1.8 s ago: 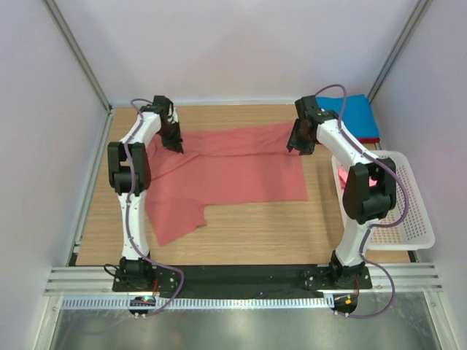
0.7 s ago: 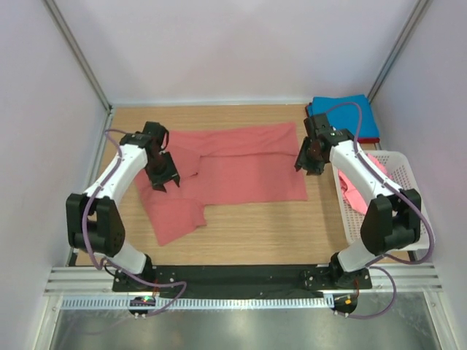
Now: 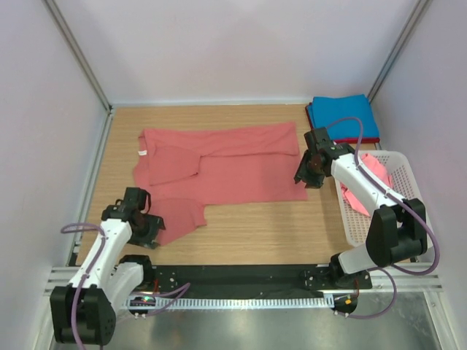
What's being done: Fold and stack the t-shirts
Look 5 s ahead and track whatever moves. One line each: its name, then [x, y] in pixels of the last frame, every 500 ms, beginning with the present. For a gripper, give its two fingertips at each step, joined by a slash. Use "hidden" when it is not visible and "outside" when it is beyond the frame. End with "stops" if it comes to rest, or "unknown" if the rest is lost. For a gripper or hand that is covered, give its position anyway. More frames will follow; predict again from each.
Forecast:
salmon red t-shirt: [213, 173] [213, 173] [213, 173] [213, 172] [213, 171] [214, 171] [215, 165] [215, 156] stops
robot's left gripper: [158, 244]/[162, 230] [160, 254]/[162, 241] [159, 240]/[159, 240] [152, 228]/[152, 228] [151, 225]/[151, 225] [150, 215]/[150, 215] [146, 190]/[146, 190] [145, 165]/[145, 165] [144, 155]/[144, 155] [147, 154]/[147, 154] [137, 158]/[143, 150]
robot's right gripper: [297, 182]/[306, 186] [298, 185]/[307, 189] [302, 183]/[311, 187] [303, 190]/[312, 195] [303, 195]/[311, 200] [306, 195]/[306, 195] [304, 171]/[304, 171] [305, 163]/[305, 163] [303, 156]/[303, 156] [301, 151]/[303, 152] [302, 150]/[307, 153]

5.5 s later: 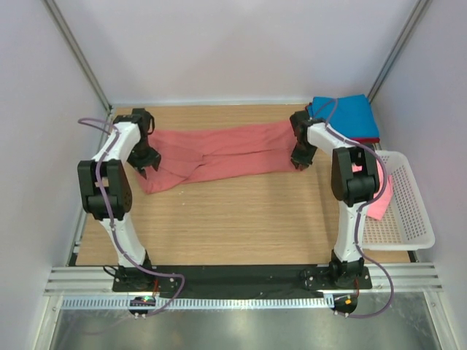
robot's left gripper: [146, 177]/[155, 170] [149, 165]/[160, 156] [184, 175]/[194, 164] [186, 173]/[188, 170] [187, 150]/[187, 150] [190, 143]/[190, 143] [188, 144]/[198, 141] [144, 174]/[156, 166] [149, 188]/[161, 179] [151, 181]/[152, 180] [148, 166]/[148, 166]
robot's right gripper: [299, 167]/[302, 169] [301, 173]/[305, 175] [300, 160]/[306, 162] [298, 157]/[304, 159] [298, 157]/[304, 159] [299, 158]/[304, 160] [298, 160]/[304, 163] [292, 162]/[297, 164] [294, 161]/[299, 162] [295, 163]/[300, 164] [301, 173]/[305, 174]

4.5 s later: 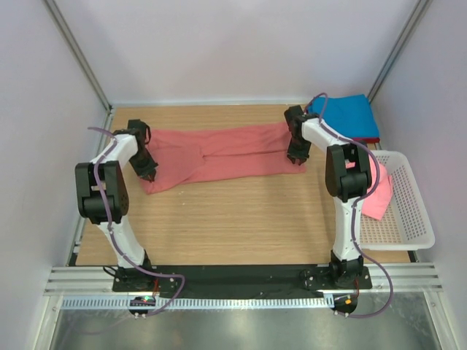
salmon red t-shirt: [215, 155] [221, 157] stops
robot's left gripper: [151, 181]/[152, 180] [147, 167]/[147, 167] [151, 164]/[152, 164] [146, 142]/[154, 139] [158, 148]/[164, 146] [167, 142]/[167, 142] [159, 144]/[164, 143] [159, 145]/[164, 143] [162, 146]/[162, 146] [163, 137]/[163, 137] [160, 147]/[164, 145]
robot's right gripper: [295, 163]/[300, 164] [300, 172]/[304, 173] [301, 183]/[305, 185] [284, 170]/[291, 172] [238, 143]/[243, 145] [214, 153]/[219, 155] [206, 150]/[211, 151] [201, 148]/[206, 150] [204, 150]/[204, 150] [204, 145]/[204, 145] [205, 143]/[205, 143]

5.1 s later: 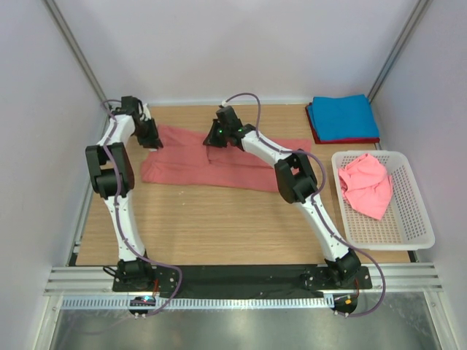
salmon red t-shirt: [223, 160] [223, 160] [223, 160] [223, 160] [224, 160] [224, 160] [223, 160] [218, 158] [215, 154] [215, 154] [218, 159]
robot's left gripper: [159, 147]/[162, 146] [161, 149]/[161, 148] [160, 141]/[160, 141] [163, 131]/[163, 131] [155, 136]/[163, 133] [142, 169]/[152, 163] [149, 177]/[151, 176] [139, 144]/[139, 144] [140, 142]/[149, 136] [133, 153]/[145, 146] [134, 155]/[145, 147]
robot's right gripper: [205, 144]/[205, 144] [205, 144]/[205, 144] [206, 144]/[206, 144] [208, 141]/[208, 141] [215, 141]/[219, 143] [249, 141]/[253, 142] [254, 150]/[259, 151] [267, 170]/[274, 170] [260, 181]/[272, 178] [256, 187]/[269, 183] [263, 202]/[275, 199]

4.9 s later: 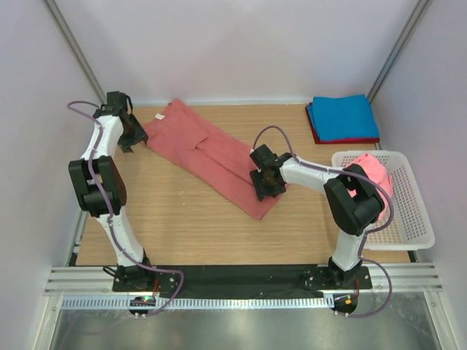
salmon red t-shirt: [217, 157] [221, 171] [221, 171] [218, 169] [217, 168] [217, 168] [217, 168] [217, 168] [217, 168] [216, 172] [220, 183]
robot's left gripper: [134, 151]/[145, 144] [141, 162]/[152, 154] [163, 155]/[171, 148] [164, 138]/[164, 138] [154, 147]/[162, 141] [184, 199]/[196, 191] [215, 223]/[227, 216] [218, 231]/[228, 224] [223, 231]/[227, 227] [220, 234]/[220, 234] [212, 245]/[212, 245]
robot's right gripper: [261, 199]/[273, 196] [266, 222]/[279, 220] [272, 224]/[285, 224] [260, 207]/[273, 206] [267, 194]/[281, 194] [276, 190]/[287, 192] [276, 198]/[286, 199] [279, 202]/[286, 203] [281, 199]/[290, 199] [281, 212]/[281, 212] [281, 232]/[281, 232]

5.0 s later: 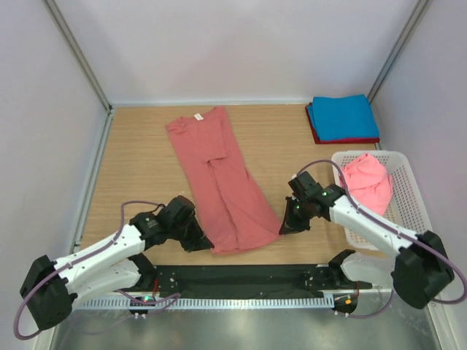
salmon red t-shirt: [220, 182] [223, 189] [219, 177] [217, 166] [217, 163] stops
robot's left gripper: [212, 245]/[212, 245] [218, 258]/[218, 258] [211, 226]/[211, 226] [196, 190]/[196, 190] [191, 183]/[191, 183] [188, 179]/[189, 176] [187, 168]/[192, 164] [203, 188]/[204, 187] [194, 173]/[195, 172] [185, 171]/[188, 169] [192, 198]/[200, 194]
robot's right gripper: [281, 232]/[281, 232] [286, 231]/[286, 231] [266, 192]/[266, 192] [254, 166]/[254, 166] [249, 155]/[249, 155] [244, 151]/[244, 151] [248, 147]/[248, 147] [249, 157]/[249, 157] [242, 157]/[243, 158] [241, 154]/[242, 155] [254, 170]/[263, 172]

